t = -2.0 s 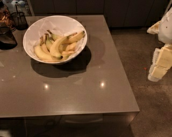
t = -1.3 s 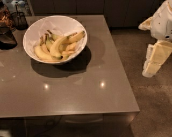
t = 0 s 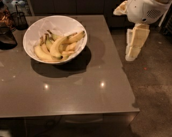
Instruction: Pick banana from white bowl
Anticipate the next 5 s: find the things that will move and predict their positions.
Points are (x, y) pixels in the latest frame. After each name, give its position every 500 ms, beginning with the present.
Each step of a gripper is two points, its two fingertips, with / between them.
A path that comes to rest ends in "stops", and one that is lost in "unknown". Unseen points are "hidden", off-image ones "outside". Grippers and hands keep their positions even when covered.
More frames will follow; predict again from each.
robot gripper: (130, 59)/(114, 13) (118, 49)/(99, 4) (113, 44)/(93, 1) (109, 41)/(90, 0) (100, 35)/(80, 0) (96, 36)/(73, 0) (91, 37)/(63, 0) (86, 38)/(58, 3) (83, 40)/(58, 9) (81, 41)/(59, 14) (79, 41)/(61, 19)

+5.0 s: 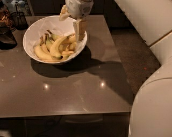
robot gripper: (79, 41)/(61, 19) (75, 40)/(58, 21) (71, 40)/(55, 23) (69, 42)/(54, 27) (67, 44)/(53, 30) (64, 46)/(51, 32) (62, 49)/(49, 34) (62, 50)/(48, 37) (62, 51)/(48, 38) (61, 51)/(50, 41) (59, 49)/(52, 42)

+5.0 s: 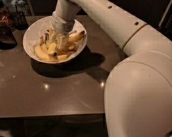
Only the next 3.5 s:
yellow banana: (57, 44) (57, 43) (56, 41) (55, 37) (55, 38) (56, 42) (60, 53) (63, 60)
robot gripper: (59, 49)/(52, 42) (59, 48)/(53, 42) (59, 46)/(53, 39) (59, 43)/(53, 35) (59, 43)/(53, 34) (58, 47)/(54, 37) (62, 58)/(60, 46) (65, 65)/(63, 52)

